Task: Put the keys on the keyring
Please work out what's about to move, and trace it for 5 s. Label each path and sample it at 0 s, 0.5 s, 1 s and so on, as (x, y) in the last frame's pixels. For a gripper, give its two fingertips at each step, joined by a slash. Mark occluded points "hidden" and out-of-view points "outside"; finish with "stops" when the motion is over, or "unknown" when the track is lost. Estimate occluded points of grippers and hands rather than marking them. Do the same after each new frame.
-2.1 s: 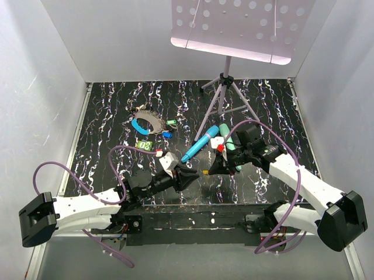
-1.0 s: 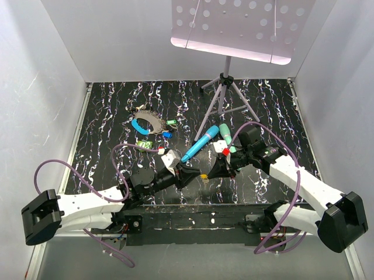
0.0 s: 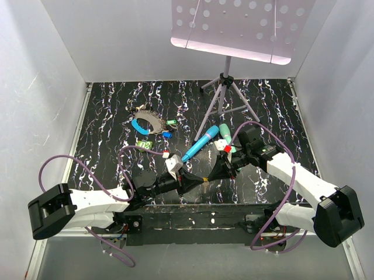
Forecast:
key with yellow tag: (205, 183) (206, 183) (214, 184) (214, 174) (212, 170) (212, 169) (212, 169) (212, 167) (213, 162) (213, 163) (212, 170)
robot's left gripper: (203, 180)/(203, 180) (201, 179)/(201, 180) (183, 179)/(183, 180) (182, 179)/(183, 180) (182, 178)/(182, 178) (182, 177)/(182, 178) (181, 177)/(182, 178) (181, 177)/(182, 178) (181, 180)/(181, 181) (180, 174)/(181, 175) (200, 172)/(200, 174)
robot's right gripper: (207, 179)/(207, 179) (208, 178)/(208, 178) (215, 178)/(215, 178) (217, 174)/(217, 174) (216, 171)/(216, 171) (215, 172)/(216, 171) (214, 170)/(215, 170) (215, 170)/(215, 170) (212, 158)/(212, 158) (216, 162)/(216, 162) (211, 167)/(211, 167)

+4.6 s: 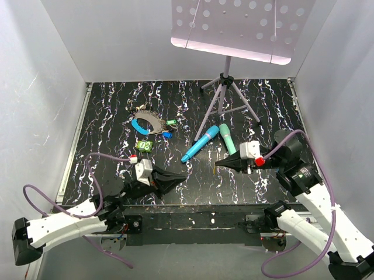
key with yellow tag: (214, 169) (211, 171) (209, 172) (209, 172) (209, 172) (209, 171) (229, 179) (226, 177) (225, 176) stops
robot's left gripper: (186, 176)/(186, 177) (202, 173)/(202, 174) (207, 169)/(207, 170) (208, 171)/(208, 172) (209, 171)/(210, 172) (199, 165)/(200, 167) (178, 173)/(179, 176) (176, 174)/(178, 177) (176, 175)/(178, 177) (176, 175)/(178, 177) (172, 168)/(181, 177)
robot's right gripper: (214, 163)/(214, 163) (211, 167)/(211, 167) (210, 168)/(210, 168) (209, 168)/(209, 168) (209, 168)/(209, 168) (210, 165)/(210, 165) (230, 175)/(230, 175) (224, 171)/(224, 171) (219, 169)/(219, 169) (217, 169)/(218, 168) (216, 162)/(219, 159)

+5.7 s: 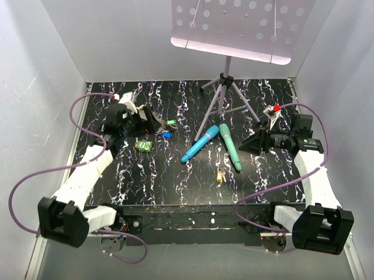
robot's left gripper: (143, 128)/(161, 125) (140, 122)/(153, 117) (132, 114)/(136, 112) (130, 108)/(132, 106) (131, 109)/(133, 107) (133, 109)/(135, 108) (133, 112)/(135, 111) (135, 112)/(137, 110) (137, 110)/(140, 108) (140, 111)/(144, 109) (152, 117)/(157, 117)

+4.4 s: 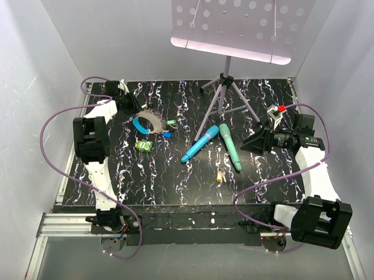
large keyring with blue handle: (150, 123) (151, 123) (153, 124) (153, 124) (153, 124) (152, 122) (152, 124) (150, 136) (149, 148) (153, 163) (155, 170)
robot's left gripper: (139, 111)/(142, 110) (151, 114)/(155, 113) (154, 124)/(158, 123) (156, 129)/(159, 128) (156, 130)/(159, 130) (157, 130)/(158, 129) (150, 111)/(151, 111) (147, 114)/(148, 114) (147, 131)/(148, 132) (150, 149)/(150, 149) (153, 157)/(153, 157)
robot's right gripper: (241, 146)/(243, 141) (241, 146)/(243, 141) (242, 146)/(244, 141) (242, 145)/(244, 140) (242, 145)/(244, 140) (243, 145)/(245, 140) (243, 145)/(246, 140) (242, 153)/(243, 145) (234, 154)/(233, 140) (229, 154)/(225, 139) (224, 165)/(218, 150)

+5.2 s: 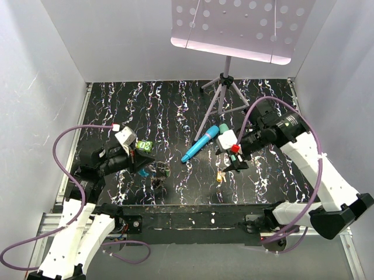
large keyring with blue handle: (156, 173) (158, 175) (160, 176) (161, 176) (161, 176) (160, 176) (161, 176) (161, 176) (163, 182) (166, 183) (163, 181)
robot's left gripper: (154, 158)/(155, 159) (156, 159)/(156, 160) (158, 161)/(159, 162) (159, 162)/(160, 163) (158, 162)/(159, 163) (158, 162)/(158, 162) (157, 162)/(158, 163) (158, 161)/(158, 163) (150, 154)/(159, 164) (154, 161)/(160, 170) (162, 159)/(165, 164)
robot's right gripper: (223, 171)/(216, 156) (205, 168)/(200, 152) (179, 163)/(175, 153) (165, 161)/(162, 156) (161, 165)/(159, 160) (160, 166)/(158, 162) (158, 166)/(158, 166) (158, 166)/(158, 166) (166, 171)/(166, 171) (169, 170)/(169, 170) (168, 168)/(168, 168)

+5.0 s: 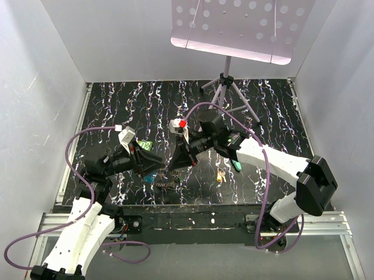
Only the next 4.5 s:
large keyring with blue handle: (163, 181) (164, 180) (164, 180) (164, 180) (164, 179) (165, 171) (164, 165) (164, 159) stops
robot's left gripper: (162, 159)/(165, 164) (165, 162)/(166, 165) (167, 163)/(168, 166) (168, 165)/(168, 166) (165, 164)/(166, 165) (161, 153)/(162, 154) (156, 145)/(156, 146) stops
robot's right gripper: (168, 168)/(168, 168) (168, 166)/(168, 166) (168, 166)/(168, 166) (168, 166)/(168, 166) (172, 168)/(170, 160) (180, 151)/(175, 140) (173, 146)/(170, 137) (164, 148)/(163, 144) (161, 149)/(160, 147) (158, 150)/(158, 149)

